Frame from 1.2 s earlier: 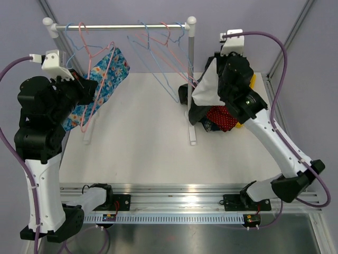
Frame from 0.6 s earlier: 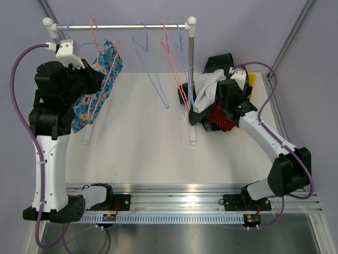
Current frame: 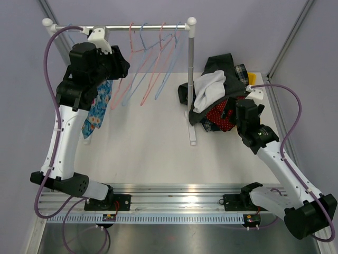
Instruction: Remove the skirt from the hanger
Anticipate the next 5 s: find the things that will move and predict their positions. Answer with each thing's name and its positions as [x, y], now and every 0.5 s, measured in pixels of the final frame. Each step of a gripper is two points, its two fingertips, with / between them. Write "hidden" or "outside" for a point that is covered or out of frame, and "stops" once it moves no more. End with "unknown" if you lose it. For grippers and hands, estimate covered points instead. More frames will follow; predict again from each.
blue floral skirt: [98, 95] [98, 89] [96, 90] [93, 94] [90, 88] [97, 93] [96, 95] [97, 95] [97, 95] [97, 95] [107, 110]
blue wire hanger: [81, 71] [82, 71] [81, 71] [76, 67] [70, 63] [78, 71] stops
pink wire hanger: [129, 68] [136, 62] [133, 63] [138, 64] [135, 66] [138, 66] [142, 66] [143, 65] stops
robot's left gripper: [118, 65]/[128, 64] [69, 74]/[90, 69] [83, 80]/[84, 80] [77, 69]/[77, 69] [75, 73]/[76, 73] [81, 80]/[81, 80] stops
robot's right gripper: [226, 109]/[245, 115] [226, 113]/[245, 119] [226, 115]/[245, 121] [221, 103]/[240, 106] [119, 120]/[140, 104] [93, 139]/[112, 121] [91, 137]/[112, 120] [90, 138]/[110, 121] [89, 139]/[109, 123] [96, 133]/[105, 126] [113, 127]/[113, 127]

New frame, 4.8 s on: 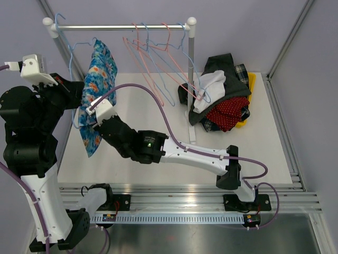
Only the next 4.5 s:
blue floral skirt: [97, 95] [128, 140] [160, 157] [220, 137] [222, 99] [216, 94] stops
blue wire hanger: [79, 71] [79, 70] [79, 69] [79, 68] [83, 67] [101, 62] [116, 63] [121, 67] [121, 65] [117, 62]
robot's left gripper: [82, 82]/[82, 82] [84, 86]/[84, 86] [79, 81]/[79, 81] [80, 80]/[80, 80] [82, 80]/[82, 80] [91, 73]/[91, 73] [122, 69]/[122, 69] [99, 78]/[120, 76] [95, 134]/[115, 132] [97, 140]/[116, 137]
robot's right gripper: [105, 122]/[105, 122] [143, 153]/[143, 153] [171, 142]/[171, 142] [232, 92]/[232, 92] [259, 32]/[259, 32] [225, 95]/[244, 95] [226, 102]/[246, 107] [223, 109]/[242, 113] [234, 125]/[252, 125] [230, 130]/[247, 131]

